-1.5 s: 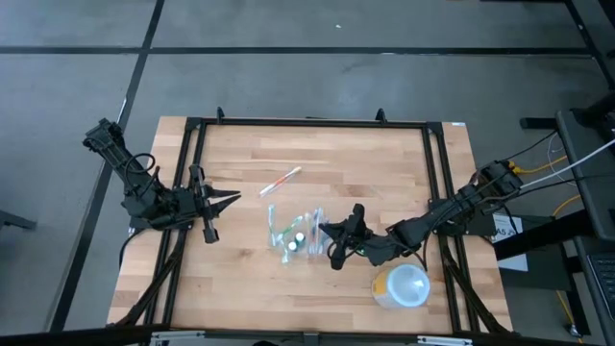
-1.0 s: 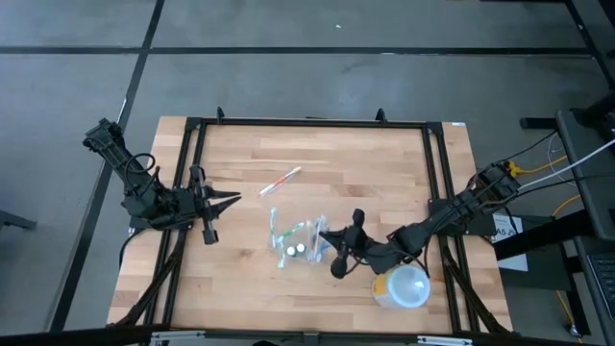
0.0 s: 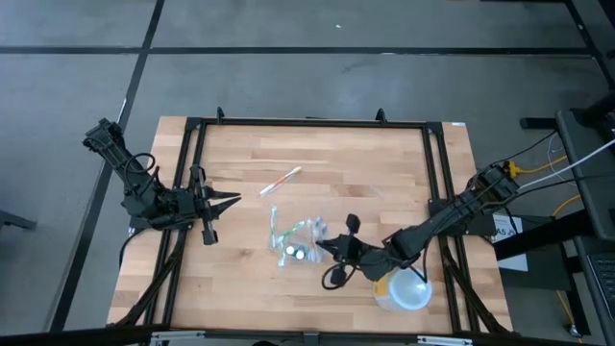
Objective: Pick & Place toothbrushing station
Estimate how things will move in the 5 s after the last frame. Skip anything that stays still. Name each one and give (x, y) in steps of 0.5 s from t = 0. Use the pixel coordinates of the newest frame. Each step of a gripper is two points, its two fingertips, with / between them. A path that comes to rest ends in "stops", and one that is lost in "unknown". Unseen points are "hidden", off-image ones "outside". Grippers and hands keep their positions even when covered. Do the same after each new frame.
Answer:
robot's left gripper: (241, 195)/(242, 198) (241, 195)/(242, 198) (241, 195)/(242, 198) (241, 195)/(242, 198) (244, 179)/(245, 181) (247, 186)/(248, 188) (267, 165)/(268, 167) (286, 156)/(287, 158) (281, 163)/(281, 164) (278, 170)/(279, 172) (280, 176)/(280, 177)
robot's right gripper: (317, 241)/(317, 241) (317, 241)/(317, 241) (317, 243)/(319, 234) (314, 238)/(318, 226) (331, 237)/(336, 225) (344, 246)/(350, 234) (344, 244)/(350, 231) (350, 246)/(357, 233) (361, 250)/(367, 238) stops

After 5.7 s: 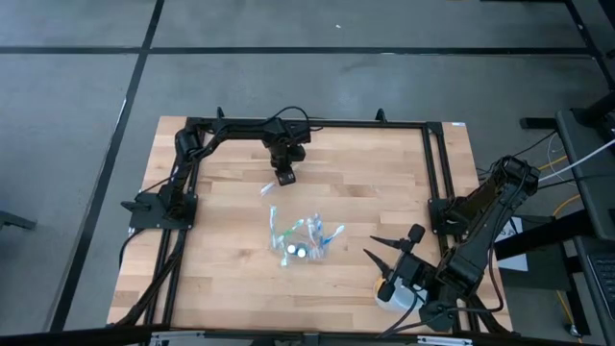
orange and white toothbrush: (280, 179) (288, 168) (297, 165) (306, 180) (300, 233) (297, 259) (303, 264) stops
robot's left gripper: (281, 176)/(283, 180) (293, 167)/(293, 167) (302, 159)/(302, 159) (306, 181)/(306, 181) (300, 231)/(300, 231) (297, 261)/(296, 261) (303, 266)/(303, 266) stops
robot's right gripper: (365, 248)/(371, 236) (364, 249)/(370, 237) (364, 250)/(370, 237) (360, 244)/(366, 232) (339, 241)/(343, 227) (328, 259)/(328, 244) (329, 271)/(325, 255) (323, 273)/(317, 257) (321, 264)/(314, 249) (318, 262)/(311, 248) (310, 269)/(302, 255)

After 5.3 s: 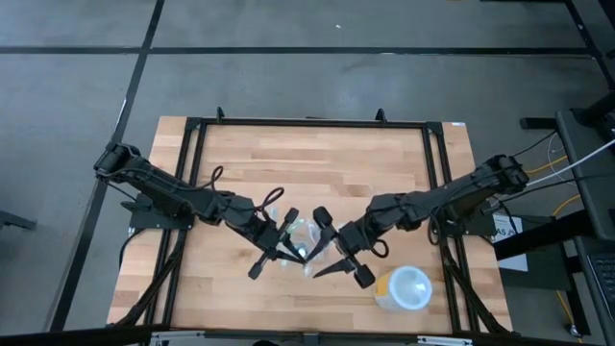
orange and white toothbrush: (306, 263) (307, 261) (307, 261) (308, 262) (309, 263) (310, 263) (310, 251) (310, 238) (314, 235) (321, 239) (323, 241)
robot's left gripper: (306, 263)/(306, 263) (307, 260)/(307, 260) (307, 260)/(307, 260) (307, 260)/(307, 260) (311, 255)/(303, 268) (300, 213)/(299, 230) (248, 177)/(256, 186) (249, 172)/(255, 178) stops
robot's right gripper: (312, 276)/(303, 262) (312, 278)/(304, 264) (309, 273)/(306, 268) (308, 270)/(308, 270) (308, 270)/(308, 270) (310, 269)/(310, 269) (306, 242)/(306, 241) (308, 234)/(308, 234) (313, 235)/(313, 234) (321, 237)/(321, 237) (323, 238)/(323, 231)

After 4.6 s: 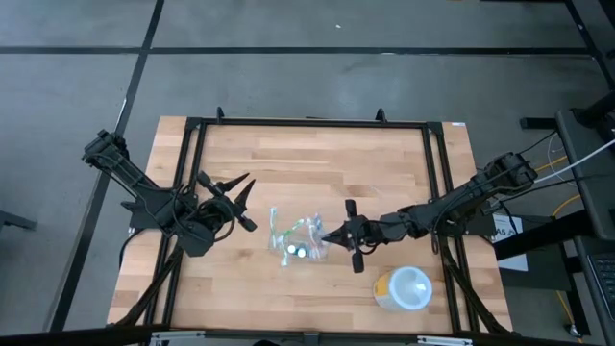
robot's left gripper: (250, 174)/(254, 179) (253, 176)/(257, 182) (257, 177)/(261, 183) (261, 194)/(261, 201) (252, 182)/(252, 188) (244, 188)/(243, 194) (246, 187)/(246, 192) stops
robot's right gripper: (322, 238)/(322, 238) (323, 239)/(323, 229) (341, 229)/(340, 210) (354, 225)/(353, 208) (358, 232)/(356, 214) (375, 237)/(373, 218) (387, 236)/(385, 217) (391, 234)/(390, 215) (390, 231)/(390, 213) (391, 220)/(390, 203) (395, 229)/(391, 213)

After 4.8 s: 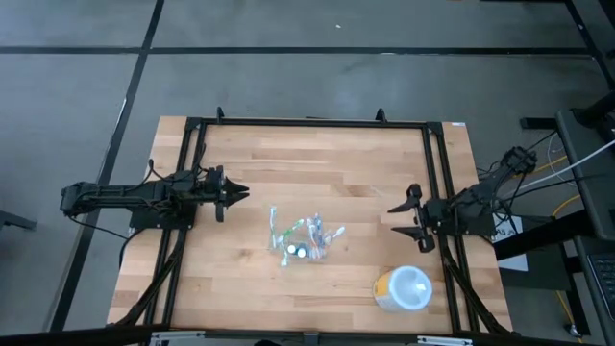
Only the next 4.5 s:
robot's right gripper: (391, 228)/(388, 211) (394, 227)/(388, 211) (383, 210)/(382, 194) stops

